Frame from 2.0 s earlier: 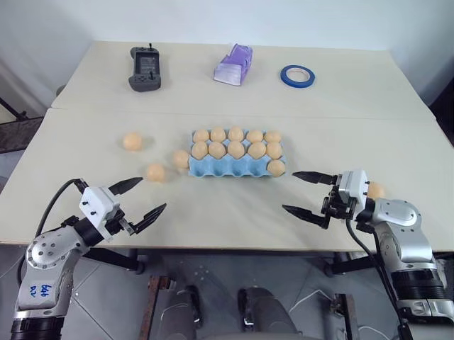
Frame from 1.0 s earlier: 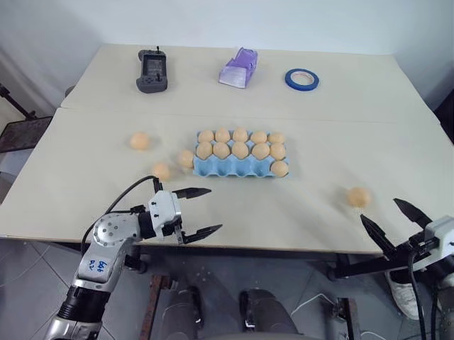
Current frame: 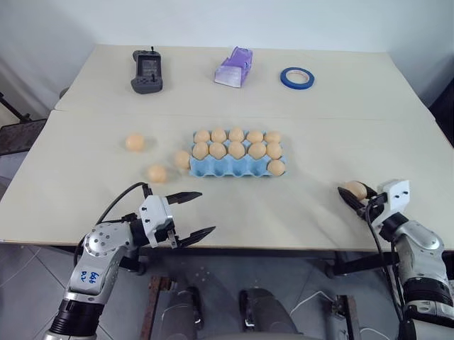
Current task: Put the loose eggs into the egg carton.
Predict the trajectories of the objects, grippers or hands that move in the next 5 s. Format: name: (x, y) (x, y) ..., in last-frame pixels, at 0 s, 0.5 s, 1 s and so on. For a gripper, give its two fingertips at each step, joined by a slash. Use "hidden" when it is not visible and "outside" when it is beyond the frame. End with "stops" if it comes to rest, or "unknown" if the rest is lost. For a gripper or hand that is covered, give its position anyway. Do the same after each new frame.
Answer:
brown egg: (355, 191) (282, 157) (267, 162) (257, 166) (259, 166) (258, 166) (262, 166) stops
brown egg: (157, 174) (159, 172) (157, 173) (154, 174) (158, 173) (156, 173) (172, 169) (240, 153) (241, 159) (243, 165) (244, 166)
left gripper: (203, 193)/(216, 226) (176, 188)/(195, 215) (163, 190)/(185, 214) (138, 192)/(164, 211) (111, 192)/(142, 203) (144, 160)/(170, 171) (169, 161)/(186, 170) (239, 144)/(254, 159) (200, 144)/(220, 163) (161, 144)/(185, 166) (116, 179)/(145, 193)
right gripper: (357, 182)/(338, 187) (278, 147)/(266, 158) (278, 155)/(266, 177) (282, 176)/(273, 207) (279, 181)/(271, 212) (276, 182)/(268, 215) (279, 181)/(269, 212) (287, 180)/(274, 210) (283, 178)/(270, 208) (280, 176)/(267, 206) (277, 176)/(263, 206)

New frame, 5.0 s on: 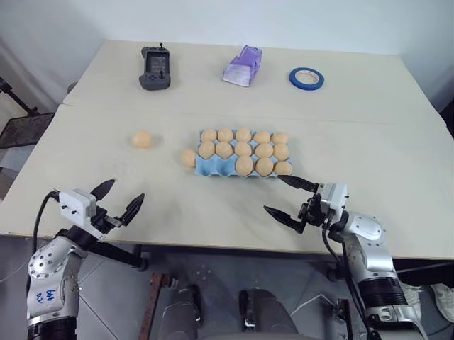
brown egg: (189, 158) (187, 158) (186, 157) (174, 157) (178, 152) (215, 154) (223, 164) stops
left gripper: (116, 179)/(145, 193) (160, 142)/(183, 154) (174, 140)/(196, 149) (170, 144)/(192, 154) (175, 144)/(189, 149) (214, 141)/(229, 157) (194, 150)/(214, 172) (120, 168)/(149, 185) (93, 167)/(126, 175) (119, 131)/(147, 136) (137, 132)/(158, 137)
right gripper: (277, 176)/(263, 206) (276, 175)/(262, 205) (277, 176)/(262, 206) (277, 175)/(262, 205) (276, 176)/(261, 206) (279, 178)/(263, 207) (277, 176)/(262, 205) (270, 172)/(258, 203) (269, 168)/(256, 200) (268, 164)/(255, 196) (272, 166)/(257, 197)

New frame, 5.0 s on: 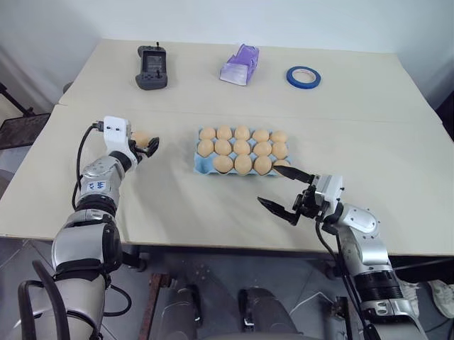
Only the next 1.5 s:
brown egg: (140, 140) (159, 130) (199, 155) (202, 161)
left gripper: (137, 132)/(158, 137) (154, 123)/(170, 130) (196, 147)/(210, 160) (166, 164)/(180, 185)
right gripper: (272, 166)/(257, 197) (274, 165)/(258, 195) (277, 165)/(260, 195) (285, 169)/(269, 198)

